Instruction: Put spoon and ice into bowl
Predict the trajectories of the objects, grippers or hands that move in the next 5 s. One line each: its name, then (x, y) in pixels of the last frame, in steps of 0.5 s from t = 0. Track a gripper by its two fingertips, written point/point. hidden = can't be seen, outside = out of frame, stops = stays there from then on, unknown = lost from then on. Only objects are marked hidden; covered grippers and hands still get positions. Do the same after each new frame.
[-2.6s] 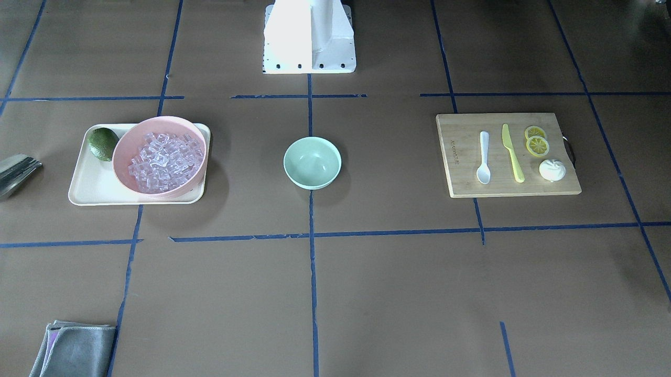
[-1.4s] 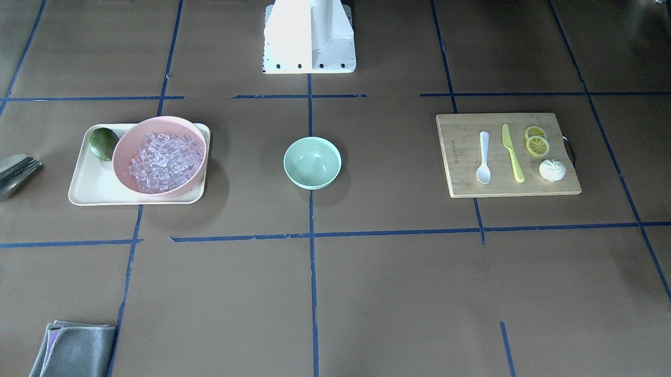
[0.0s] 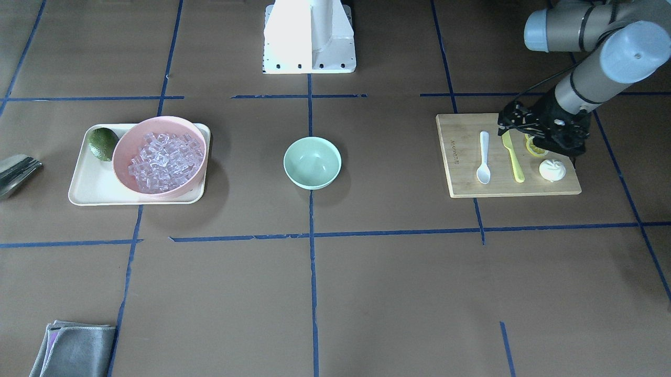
white plastic spoon: (483, 159) (483, 159) (483, 159) (483, 159) (482, 159) (481, 158) (462, 153) (427, 147) (391, 147) (357, 151) (324, 155)
robot's left gripper: (526, 146)/(491, 135) (510, 162)/(476, 151) (504, 166)/(472, 157) (498, 165)/(470, 156) (489, 164)/(475, 159) (485, 162)/(480, 161) (469, 157)/(464, 156) (393, 144)/(388, 143) (332, 137)/(326, 136) (320, 143)/(314, 143) (324, 148)/(308, 146)

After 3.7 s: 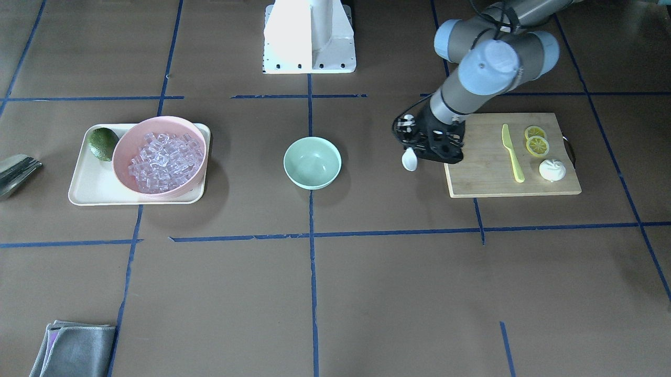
white plastic spoon: (410, 145) (377, 149) (343, 153) (315, 156) stops
clear ice cube: (167, 159) (167, 159) (167, 159) (167, 159) (167, 159) (167, 159) (167, 159) (167, 159) (167, 159) (167, 159) (190, 154)
robot's left gripper: (357, 137)/(352, 136) (325, 139)/(320, 138) (318, 145)/(313, 144) (329, 149)/(301, 145) (362, 140)/(330, 134) (436, 133)/(405, 126) (511, 123)/(479, 113) (521, 122)/(488, 111) stops
robot's right gripper: outside outside outside outside outside (77, 135)/(40, 139) (151, 145)/(114, 145) (180, 156)/(141, 152) (183, 160)/(144, 155) (180, 162)/(150, 158) (172, 161)/(161, 159)

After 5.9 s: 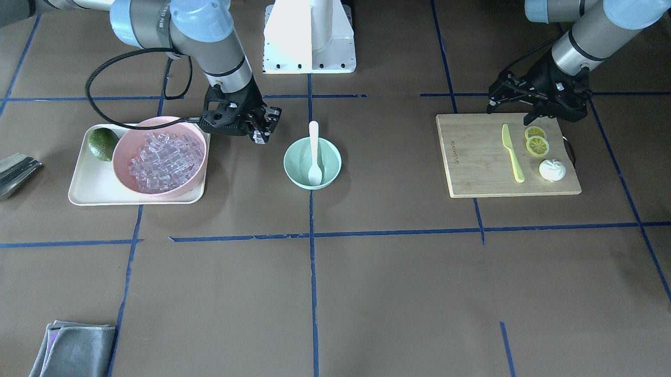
clear ice cube: (259, 137) (298, 151) (308, 157) (309, 163) (309, 171) (308, 177) stops
robot's left gripper: (523, 122)/(489, 112) (523, 123)/(489, 112) (523, 122)/(488, 111) (523, 122)/(488, 111) (530, 122)/(494, 111) (586, 128)/(548, 115) outside/(645, 117) outside outside/(670, 111) outside outside
robot's right gripper: (264, 141)/(255, 140) (306, 157)/(297, 156) (315, 162)/(306, 161) (326, 162)/(296, 158) (261, 158)/(226, 152) (106, 140)/(71, 141) outside outside outside outside outside

